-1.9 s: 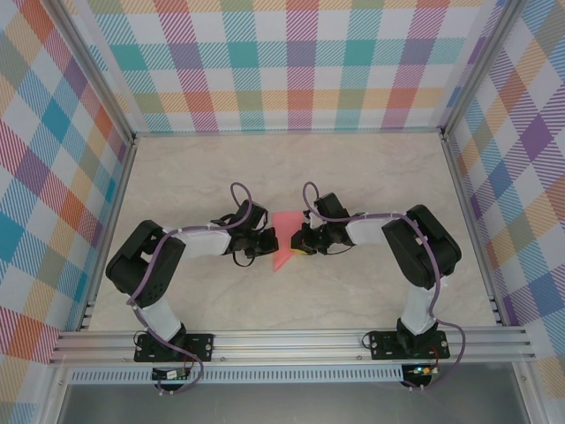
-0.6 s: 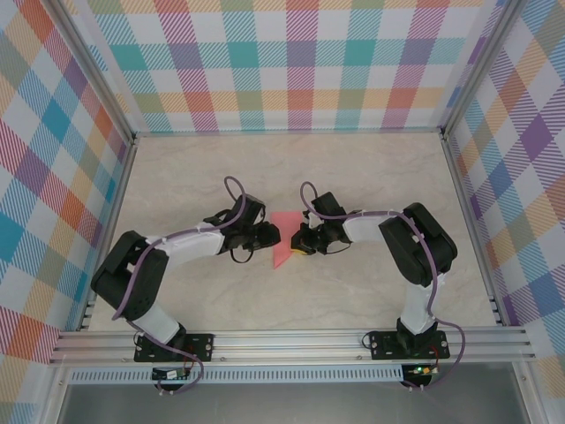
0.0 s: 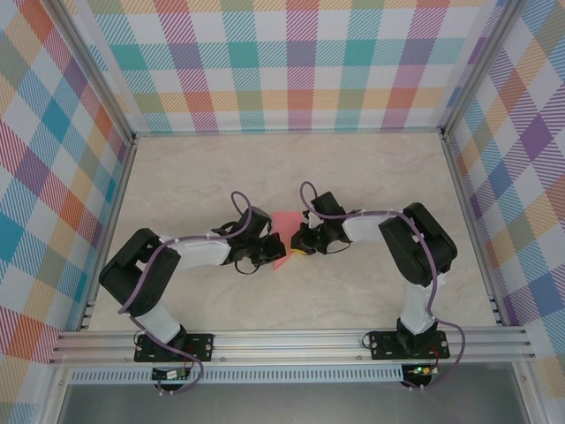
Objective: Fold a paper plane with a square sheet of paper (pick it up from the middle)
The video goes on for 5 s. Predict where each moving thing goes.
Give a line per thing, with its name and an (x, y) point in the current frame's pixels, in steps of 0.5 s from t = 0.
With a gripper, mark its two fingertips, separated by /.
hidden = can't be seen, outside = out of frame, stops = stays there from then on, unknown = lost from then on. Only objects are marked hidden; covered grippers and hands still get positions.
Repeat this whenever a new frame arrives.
robot's left gripper: (284, 254)/(284, 254) (284, 257)/(284, 257) (283, 256)/(283, 256) (286, 258)/(286, 258) (284, 261)/(284, 261) (277, 268)/(277, 268) (272, 261)/(272, 261) (280, 260)/(280, 260) (279, 262)/(279, 262) stops

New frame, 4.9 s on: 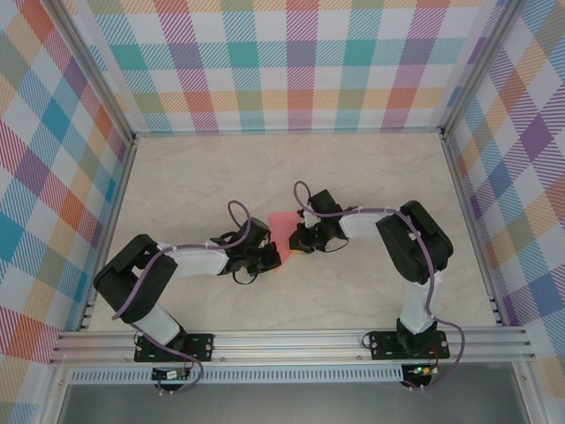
robot's left gripper: (278, 263)/(278, 263) (276, 265)/(276, 265) (276, 266)/(276, 266) (276, 266)/(276, 266) (276, 266)/(276, 266) (274, 254)/(276, 254) (275, 250)/(275, 250) stops
robot's right gripper: (289, 249)/(290, 249) (309, 228)/(309, 228) (290, 244)/(290, 244) (286, 253)/(286, 253) (302, 240)/(302, 240) (303, 234)/(313, 239) (298, 234)/(310, 242) (294, 241)/(303, 247) (291, 242)/(298, 247) stops

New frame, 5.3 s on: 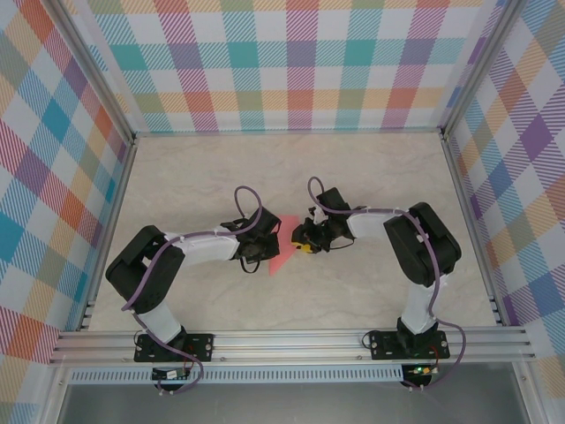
pink folded paper: (282, 239) (282, 239) (289, 227) (297, 215) (297, 219) (300, 224) (302, 229) (305, 234) stops
robot's left gripper: (271, 251)/(271, 251) (269, 251)/(269, 251) (242, 233)/(261, 229) (246, 229)/(273, 230) (250, 223)/(275, 227) (259, 232)/(282, 241) (279, 242)/(293, 253) (287, 241)/(295, 248) (290, 245)/(293, 247) (290, 248)/(293, 251) (295, 244)/(299, 248)
robot's right gripper: (291, 243)/(297, 247) (287, 246)/(289, 247) (292, 225)/(292, 225) (298, 216)/(298, 216) (293, 216)/(293, 216) (302, 236)/(302, 236) (302, 233)/(302, 233) (302, 232)/(302, 232) (300, 231)/(305, 239) (303, 232)/(306, 236) (304, 236)/(306, 238)

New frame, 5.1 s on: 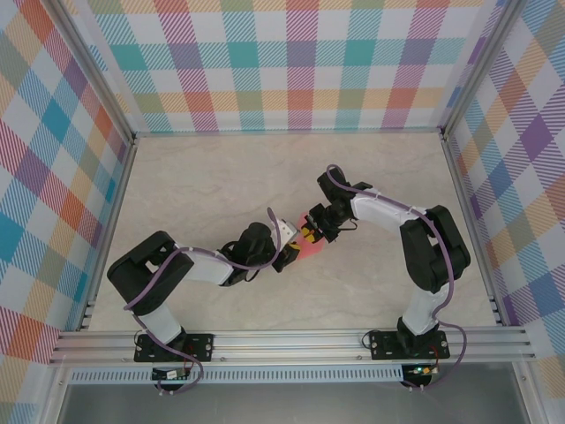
robot's left gripper: (296, 244)/(299, 248) (298, 245)/(299, 246) (296, 246)/(297, 247) (295, 247)/(296, 247) (294, 250)/(295, 250) (294, 250)/(295, 249) (293, 245)/(294, 245) (291, 245)/(294, 244) (282, 242)/(288, 238) (288, 242)/(291, 240) (292, 246)/(292, 246)
robot's right gripper: (304, 235)/(306, 238) (302, 226)/(316, 242) (307, 221)/(323, 234) (304, 224)/(320, 238) (304, 224)/(320, 238) (305, 228)/(318, 240) (300, 237)/(311, 246) stops

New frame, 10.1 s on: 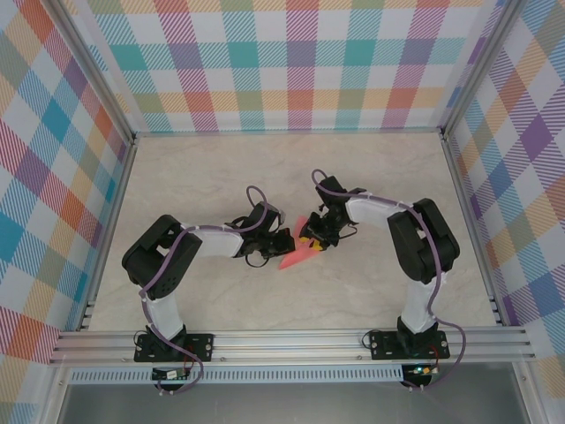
robot's right gripper: (303, 241)/(310, 246) (301, 233)/(301, 233) (300, 240)/(300, 240) (300, 243)/(300, 243) (318, 229)/(318, 229) (304, 234)/(304, 234) (312, 230)/(312, 230) (330, 216)/(330, 216) (303, 233)/(303, 233) (304, 239)/(304, 239) (304, 239)/(304, 239)

